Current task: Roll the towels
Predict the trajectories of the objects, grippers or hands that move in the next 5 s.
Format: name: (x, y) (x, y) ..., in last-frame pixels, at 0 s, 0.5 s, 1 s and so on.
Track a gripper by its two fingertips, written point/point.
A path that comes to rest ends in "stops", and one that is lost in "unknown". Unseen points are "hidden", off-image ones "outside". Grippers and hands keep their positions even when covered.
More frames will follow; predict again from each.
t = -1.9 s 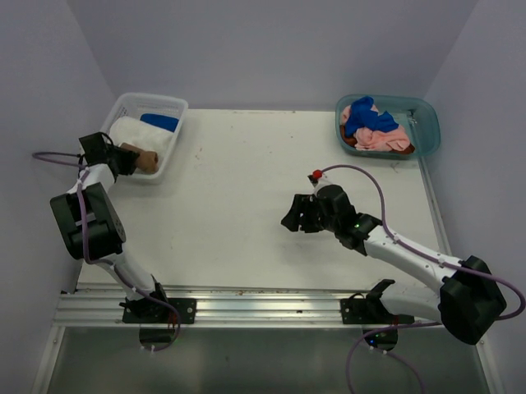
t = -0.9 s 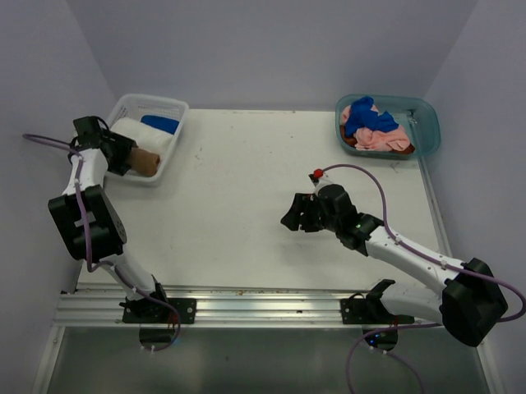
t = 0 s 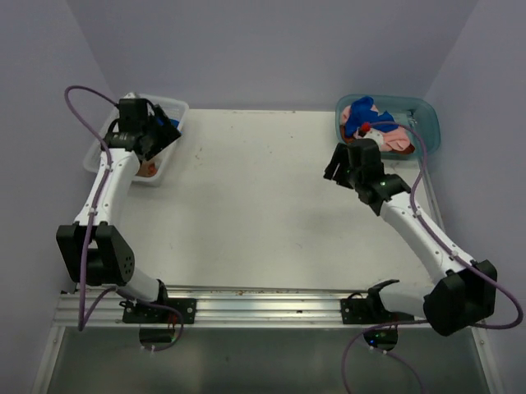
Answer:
blue towel with loop: (368, 117) (368, 117) (369, 116) (361, 127) (308, 195) (273, 222) (273, 221) (283, 199) (301, 205) (311, 208) (312, 207)
robot's left gripper: (160, 149)/(179, 134) (195, 165)/(217, 159) (198, 176)/(220, 170) (196, 167)/(218, 163) (177, 159)/(197, 150) (230, 212)/(250, 209) (255, 220)/(255, 220) (210, 139)/(210, 139) (212, 178)/(226, 172) (264, 227)/(280, 228) (284, 234)/(290, 235)
robot's right gripper: (327, 170)/(345, 176) (364, 123)/(379, 132) (367, 124)/(368, 124) (389, 87)/(389, 87) (291, 192)/(297, 192) (304, 216)/(317, 217) (297, 226)/(297, 226) (316, 154)/(316, 154) (327, 243)/(337, 245) (330, 226)/(342, 229) (337, 223)/(350, 226)

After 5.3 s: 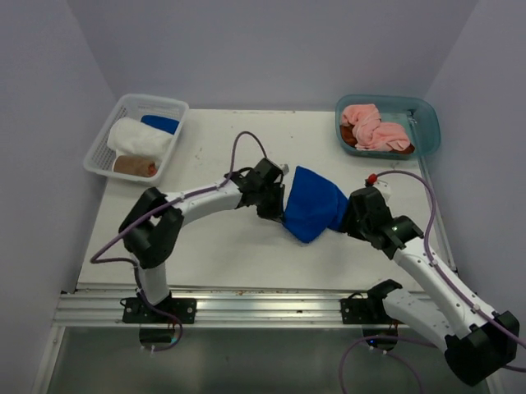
blue towel with loop: (314, 205) (305, 204) (298, 201) (290, 160) (282, 191) (274, 211) (267, 214) (269, 219) (269, 222) (271, 213) (275, 196)
robot's left gripper: (284, 220)/(284, 220) (273, 189)/(273, 189) (271, 185)/(271, 185) (238, 140)/(238, 140) (235, 203)/(235, 203) (225, 224)/(225, 224) (221, 238)/(221, 238) (227, 252)/(227, 252) (226, 253)/(226, 253) (229, 233)/(229, 233) (228, 183)/(228, 183)
robot's right gripper: (341, 224)/(355, 229) (318, 227)/(335, 233) (321, 219)/(321, 219) (338, 158)/(338, 158) (332, 211)/(344, 216) (297, 246)/(310, 247) (298, 249)/(298, 249) (314, 255)/(332, 256) (305, 257)/(316, 259) (315, 246)/(315, 246) (330, 197)/(330, 197)

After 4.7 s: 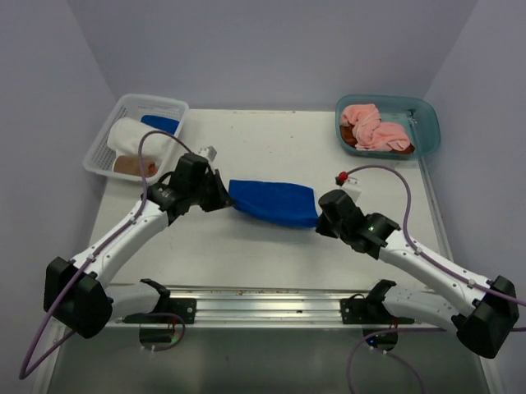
blue towel with loop: (274, 203) (273, 204) (269, 215) (266, 220) (266, 210) (265, 219) (264, 223) (264, 224) (269, 225) stops
robot's left gripper: (234, 203)/(234, 203) (223, 185)/(223, 185) (207, 195)/(207, 195) (221, 188)/(221, 188) (220, 178)/(220, 178) (218, 215)/(218, 215) (217, 233)/(217, 233) (218, 235)/(218, 235) (214, 239)/(219, 237) (219, 217)/(224, 215) (236, 239)/(237, 239)
robot's right gripper: (318, 222)/(318, 222) (336, 196)/(336, 196) (338, 209)/(338, 209) (321, 194)/(321, 194) (311, 178)/(311, 178) (311, 223)/(311, 223) (310, 228)/(310, 228) (311, 233)/(311, 233) (313, 234)/(314, 234) (313, 216)/(316, 217) (307, 209)/(307, 209)

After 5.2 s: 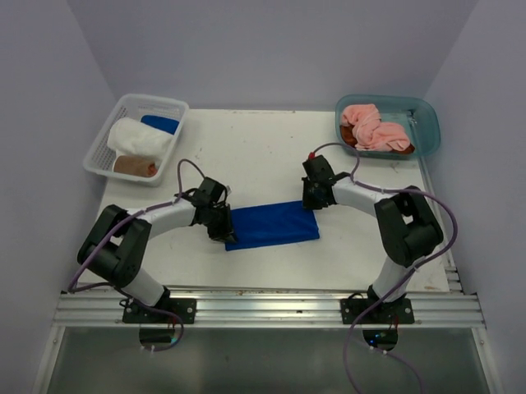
robot's left gripper: (236, 242)/(237, 241) (242, 213)/(243, 213) (241, 202)/(243, 202) (235, 209)/(239, 208) (249, 187)/(251, 186) (230, 183)/(244, 182) (231, 229)/(243, 228) (232, 254)/(244, 254) (239, 260)/(246, 259) (239, 263)/(245, 263) (243, 268)/(244, 268)
robot's right gripper: (306, 208)/(306, 208) (298, 244)/(298, 244) (302, 240)/(302, 240) (301, 240)/(301, 240) (292, 250)/(292, 250) (296, 249)/(297, 249) (281, 258)/(282, 258) (279, 256)/(290, 254) (280, 265)/(289, 265) stops

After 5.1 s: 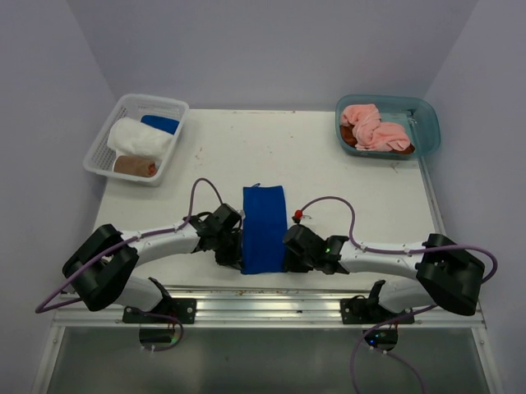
blue towel with loop: (265, 230) (265, 229) (265, 224) (266, 218) (266, 213) (266, 212) stops
robot's left gripper: (243, 268)/(243, 268) (243, 267)/(243, 267) (245, 257)/(245, 257) (244, 250)/(244, 250) (247, 238)/(247, 238) (245, 238)/(245, 238) (245, 234)/(245, 234) (245, 231)/(247, 230) (235, 209)/(247, 207) (234, 207)/(237, 206) (234, 216)/(236, 216)
robot's right gripper: (282, 267)/(287, 267) (287, 267)/(287, 267) (285, 253)/(285, 253) (291, 242)/(291, 242) (292, 233)/(292, 233) (289, 232)/(289, 232) (288, 231)/(288, 231) (285, 227)/(288, 227) (281, 217)/(287, 217) (280, 234)/(280, 234) (269, 232)/(269, 232)

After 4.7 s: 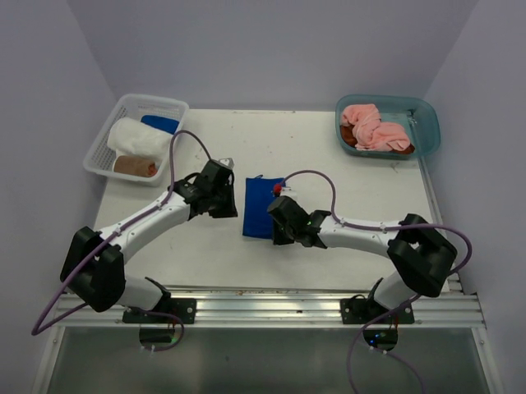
blue towel with loop: (266, 209) (266, 209) (266, 209) (266, 209) (266, 209) (266, 209) (266, 209) (269, 213) (272, 226) stops
robot's left gripper: (234, 214)/(236, 214) (234, 217)/(236, 216) (234, 219)/(235, 219) (243, 221)/(243, 221) (250, 223)/(250, 223) (256, 210)/(256, 210) (258, 209)/(258, 209) (250, 225)/(250, 225) (255, 205)/(255, 205) (231, 194)/(235, 193) (218, 211)/(222, 209)
robot's right gripper: (274, 237)/(274, 237) (267, 224)/(267, 224) (269, 216)/(269, 216) (283, 226)/(283, 226) (284, 223)/(284, 223) (284, 208)/(284, 208) (279, 197)/(279, 197) (283, 207)/(283, 207) (284, 231)/(284, 231) (251, 233)/(261, 228) (247, 244)/(256, 238)

